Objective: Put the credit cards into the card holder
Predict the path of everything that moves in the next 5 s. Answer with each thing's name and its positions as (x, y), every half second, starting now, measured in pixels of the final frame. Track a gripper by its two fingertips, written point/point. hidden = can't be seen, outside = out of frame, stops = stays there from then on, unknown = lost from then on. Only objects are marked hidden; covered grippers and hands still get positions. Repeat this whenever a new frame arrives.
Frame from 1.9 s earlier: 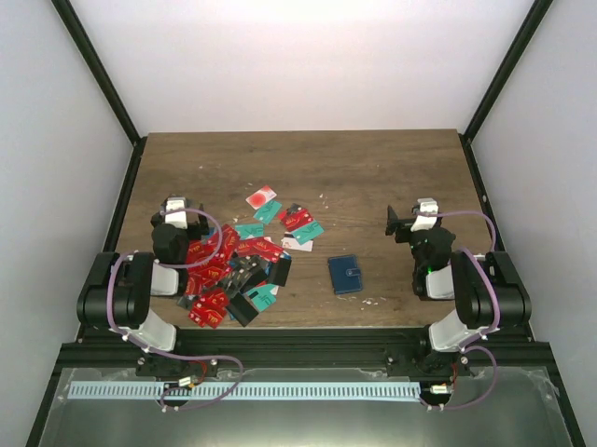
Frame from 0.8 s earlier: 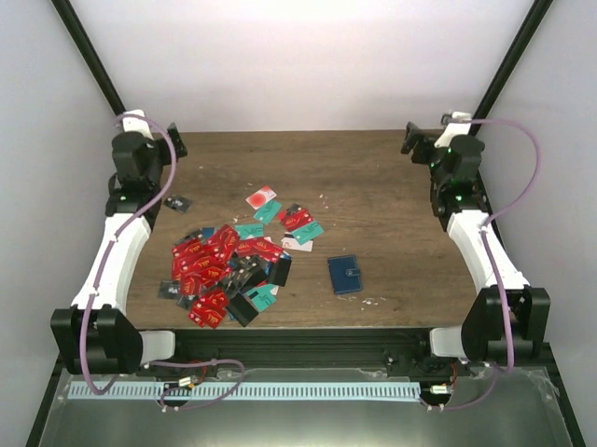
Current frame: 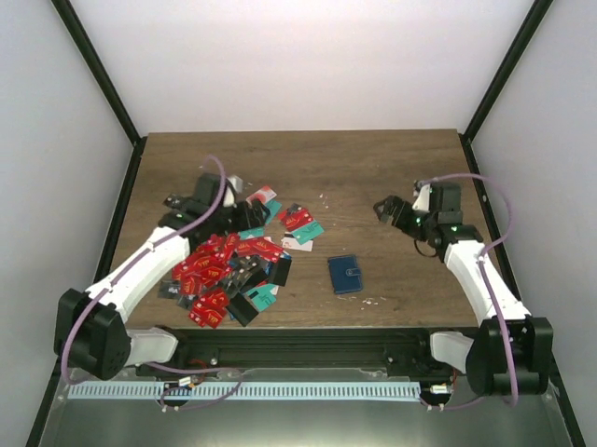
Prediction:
blue card holder: (345, 274) (345, 274) (345, 274) (346, 275) (345, 263) (343, 247) (343, 241) (341, 239) (334, 236) (325, 224) (325, 221)
robot's left gripper: (243, 220)/(269, 212) (296, 267)/(318, 266) (323, 267)/(337, 265) (335, 270)/(336, 270) (336, 253)/(337, 253) (335, 237)/(336, 237) (334, 230)/(335, 231) (334, 228)/(335, 228) (332, 228)/(333, 228) (316, 214)/(317, 214) (314, 209)/(315, 210)
robot's right gripper: (374, 206)/(399, 219) (360, 251)/(382, 263) (354, 270)/(370, 279) (350, 274)/(363, 282) (347, 267)/(367, 278) (348, 253)/(367, 263) (346, 241)/(365, 248) (343, 239)/(362, 245) (343, 239)/(363, 246) (349, 249)/(369, 256) (339, 232)/(351, 237)

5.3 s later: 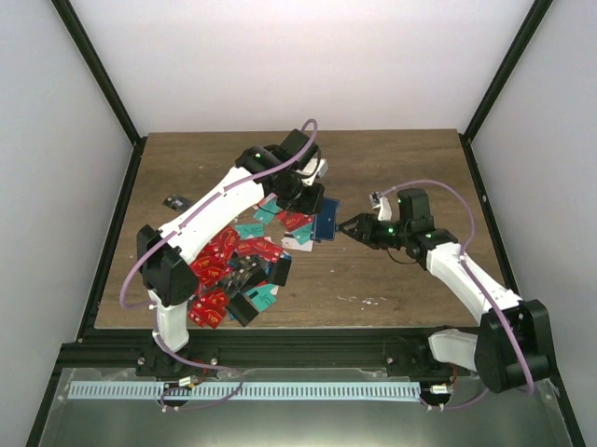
blue card holder: (326, 219) (327, 219) (329, 226) (331, 241) (331, 255) (332, 256) (331, 259) (330, 261) (332, 263) (332, 264) (334, 268)
robot's left gripper: (317, 209)/(318, 210) (319, 210)/(320, 210) (320, 211)/(321, 211) (322, 235)/(323, 235) (299, 243)/(327, 245) (304, 250)/(327, 252) (302, 268)/(307, 268) (309, 270)/(311, 270) (312, 271)/(313, 271) stops
robot's right gripper: (340, 227)/(349, 231) (339, 227)/(345, 230) (340, 229)/(340, 230) (347, 246)/(348, 247) (350, 251)/(351, 252) (351, 251)/(351, 252) (359, 259)/(360, 260) (352, 239)/(364, 245) (340, 248)/(350, 255) (336, 255)/(346, 262) (326, 252)/(334, 259)

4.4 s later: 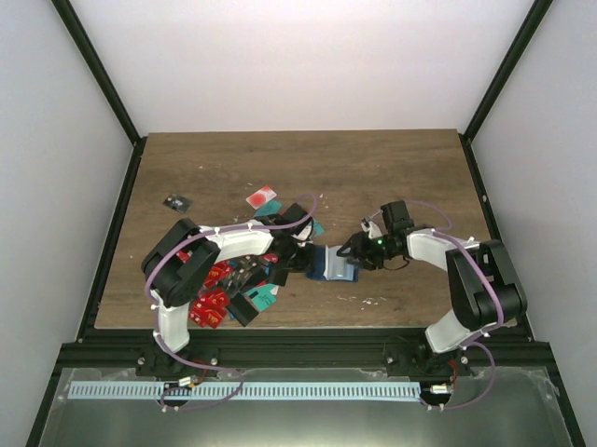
robot's left gripper: (312, 271)/(313, 271) (313, 271)/(315, 271) (318, 275)/(320, 275) (287, 263)/(306, 262) (227, 258)/(249, 251) (238, 256)/(256, 248) (252, 254)/(268, 245) (258, 256)/(273, 245) (258, 262)/(275, 249) (265, 264)/(279, 251) (259, 258)/(272, 248)
robot's right gripper: (337, 254)/(347, 261) (328, 253)/(337, 259) (318, 259)/(325, 266) (316, 260)/(323, 268) (308, 252)/(319, 259) (286, 245)/(296, 250) (274, 232)/(282, 236) (267, 242)/(275, 244) (269, 246)/(275, 249) (269, 247)/(275, 250) (269, 252)/(273, 255)

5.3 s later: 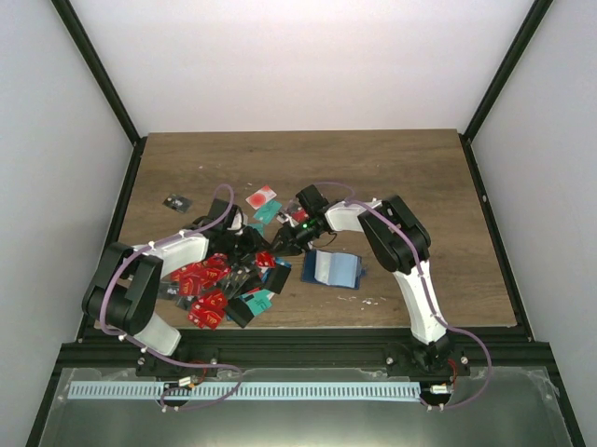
red credit card: (262, 257) (261, 251) (258, 239) (278, 244) (315, 258) (329, 265) (324, 266) stops
robot's left gripper: (260, 255)/(271, 247) (261, 252)/(262, 252) (257, 236)/(257, 236) (279, 230)/(280, 230) (331, 259)/(332, 259) (328, 263)/(328, 263) (323, 264)/(323, 264) stops
robot's right gripper: (268, 254)/(272, 256) (268, 254)/(273, 256) (274, 238)/(280, 241) (319, 232)/(327, 234) (356, 264)/(364, 268) (355, 270)/(362, 273) (358, 273)/(362, 275) (355, 272)/(359, 274) stops

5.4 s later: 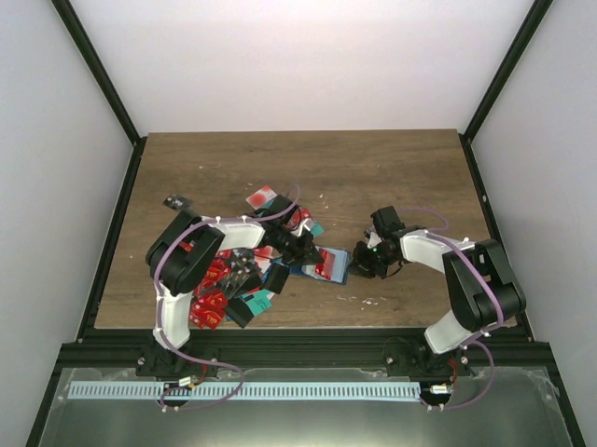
robot's left gripper: (322, 262)/(323, 262) (325, 262)/(325, 262) (327, 260)/(327, 260) (327, 260)/(331, 258) (317, 262)/(329, 256) (312, 265)/(328, 258) (315, 260)/(332, 253) (314, 259)/(334, 255) (302, 242)/(321, 243) (306, 251)/(310, 251) (319, 257)/(319, 257)
robot's right gripper: (347, 270)/(351, 272) (347, 271)/(350, 272) (346, 270)/(349, 272) (345, 270)/(348, 272) (341, 269)/(344, 270) (341, 269)/(344, 270) (340, 268)/(343, 269) (340, 268)/(343, 269) (341, 266)/(345, 268) (344, 264)/(353, 267) (338, 254)/(347, 259)

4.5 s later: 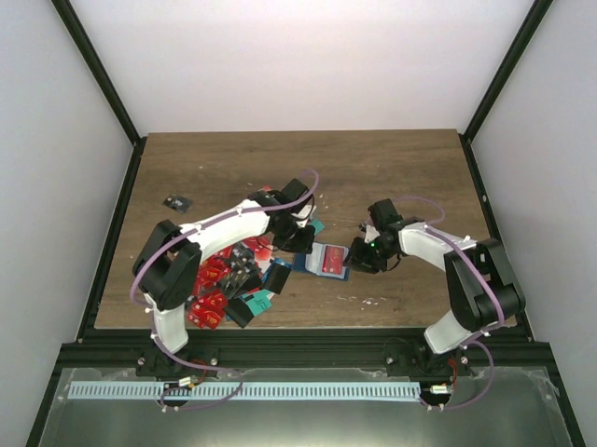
red credit card: (333, 260) (333, 260) (333, 261) (333, 261) (333, 261) (330, 260) (328, 260) (320, 259) (310, 257) stops
robot's left gripper: (307, 251)/(311, 251) (319, 257)/(320, 258) (323, 261)/(324, 261) (323, 265)/(323, 265) (323, 265)/(323, 265) (324, 263)/(324, 263) (316, 241)/(317, 241) (268, 231)/(271, 230) (236, 246)/(249, 243) (220, 257)/(224, 256) (223, 252)/(223, 252)
robot's right gripper: (344, 264)/(353, 267) (338, 254)/(347, 259) (338, 252)/(347, 257) (337, 253)/(345, 259) (336, 254)/(344, 260) (332, 252)/(340, 258) (329, 250)/(336, 256) (273, 230)/(285, 235) (272, 237)/(284, 242) (260, 247)/(271, 251) (252, 253)/(262, 258)

